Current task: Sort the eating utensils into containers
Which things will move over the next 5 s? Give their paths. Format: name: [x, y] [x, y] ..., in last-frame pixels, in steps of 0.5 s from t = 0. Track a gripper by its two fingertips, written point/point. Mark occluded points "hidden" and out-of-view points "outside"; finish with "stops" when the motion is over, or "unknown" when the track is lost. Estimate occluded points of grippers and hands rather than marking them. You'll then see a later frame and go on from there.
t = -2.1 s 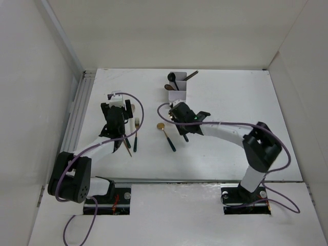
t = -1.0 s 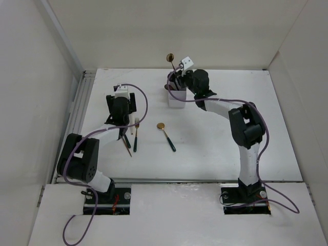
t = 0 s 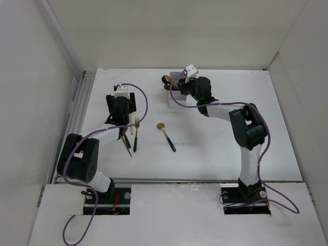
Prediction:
gold spoon with dark green handle: [166, 137] [166, 137] [162, 139] [146, 144] [146, 144] [144, 145] [142, 146] [141, 146] [141, 147] [148, 130] [167, 84]
copper fork: [124, 139] [124, 139] [124, 139] [124, 139] [124, 139] [124, 139] [124, 139] [123, 139] [122, 139] [112, 133] hidden
robot's left gripper: [115, 102]/[129, 101] [114, 102]/[128, 101] [110, 108]/[125, 106] [112, 110]/[127, 108] [139, 125]/[147, 138] [146, 143]/[150, 153] [140, 141]/[147, 150] [137, 147]/[142, 152] [140, 148]/[141, 150] [145, 135]/[147, 136] [170, 78]/[171, 79]
robot's right gripper: [178, 83]/[183, 80] [163, 103]/[172, 95] [169, 140]/[176, 134] [168, 140]/[176, 134] [182, 120]/[192, 118] [183, 118]/[193, 115] [184, 121]/[193, 117] [186, 122]/[196, 118] [191, 121]/[201, 117] [199, 112]/[208, 110] [211, 92]/[218, 90]

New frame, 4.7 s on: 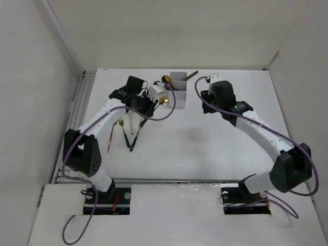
gold spoon with dark green handle: [154, 111] [175, 69] [176, 69] [177, 78] [183, 80] hidden hidden hidden hidden [185, 81] [185, 81]
copper fork: [112, 133] hidden hidden hidden [112, 133] [112, 133] [112, 133] [111, 133] [111, 129] [127, 94] [161, 75]
robot's left gripper: [152, 114]/[153, 115] [176, 69]/[177, 70] [177, 68]/[178, 69] [177, 73]/[181, 75] [172, 70]/[179, 75] [113, 62]/[129, 64] [99, 119]/[112, 120] [106, 131]/[115, 132] [111, 128]/[112, 128] [110, 93]/[111, 93] [167, 70]/[168, 70]
robot's right gripper: [203, 105]/[211, 103] [214, 86]/[221, 84] [216, 80]/[224, 78] [221, 81]/[229, 79] [220, 88]/[228, 86] [187, 95]/[194, 91] [175, 101]/[182, 97] [176, 100]/[183, 96] [176, 99]/[183, 95] [194, 87]/[201, 85] [210, 73]/[218, 71]

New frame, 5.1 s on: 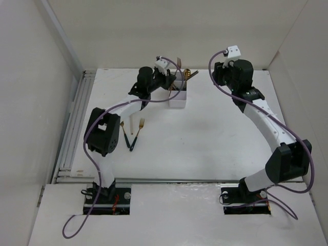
copper fork: [174, 78] [181, 79] [187, 87] [188, 93] [190, 98] stops
beige spoon: [131, 119] [131, 119] [131, 119] [131, 119] [131, 119] [131, 119] [133, 115] [147, 92] [172, 76] [183, 76] [183, 82]
robot's left gripper: [175, 76]/[176, 77] [183, 76]/[184, 77] [184, 83]/[186, 85] [182, 82]/[189, 88] [139, 70]/[152, 72] [127, 113]/[138, 114] [133, 115]/[134, 115] [138, 92]/[140, 92] [179, 64]/[181, 65] [184, 72]/[186, 73] [178, 66]/[187, 70]
robot's right gripper: [213, 73]/[221, 71] [218, 75]/[227, 73] [220, 75]/[229, 72] [221, 75]/[229, 72] [209, 80]/[219, 76] [206, 85]/[215, 80] [207, 85]/[217, 80] [211, 80]/[221, 77] stops

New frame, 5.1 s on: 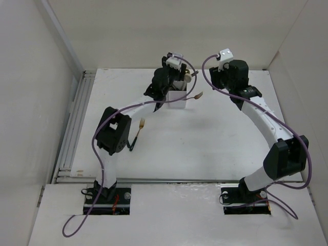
gold fork with dark green handle: [125, 132] [125, 132] [125, 132] [124, 132] [123, 118] [139, 91] [172, 73] [182, 82] [183, 91] [186, 98] [187, 98]
robot's left gripper: [176, 61]/[186, 65] [140, 69]/[150, 70] [116, 121]/[128, 124] [121, 136]/[129, 138] [123, 132]/[124, 132] [138, 83]/[140, 84] [178, 71]/[179, 72] [183, 83]/[184, 84] [180, 86]/[182, 88] [178, 87]/[182, 90] [154, 80]/[164, 89]
robot's right gripper: [212, 79]/[222, 75] [205, 79]/[215, 75] [198, 83]/[207, 78] [198, 85]/[207, 81] [199, 84]/[209, 80] [199, 80]/[209, 76] [214, 74]/[225, 71] [221, 75]/[233, 73] [221, 75]/[233, 73] [221, 76]/[232, 73] [217, 78]/[228, 75]

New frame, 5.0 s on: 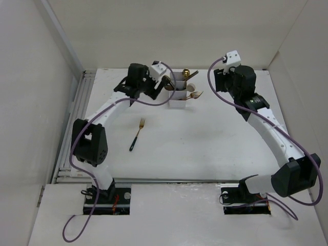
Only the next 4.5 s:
gold fork with dark green handle: [137, 134] [137, 134] [136, 133] [142, 123] [160, 94] [182, 83] [183, 88] [183, 91] stops
robot's left gripper: [151, 82]/[161, 92] [133, 132]/[138, 144] [135, 136]/[138, 139] [138, 125]/[139, 126] [162, 92]/[163, 93] [183, 85]/[184, 86] [185, 87]/[187, 90] [182, 87]/[186, 91] [155, 62]/[165, 64] [99, 79]/[112, 76]
robot's right gripper: [216, 78]/[228, 75] [211, 82]/[222, 77] [211, 82]/[222, 78] [212, 82]/[223, 78] [211, 81]/[222, 77] [215, 75]/[226, 72] [215, 75]/[226, 72] [215, 75]/[227, 72] [222, 72]/[240, 69] [256, 74]/[274, 80]

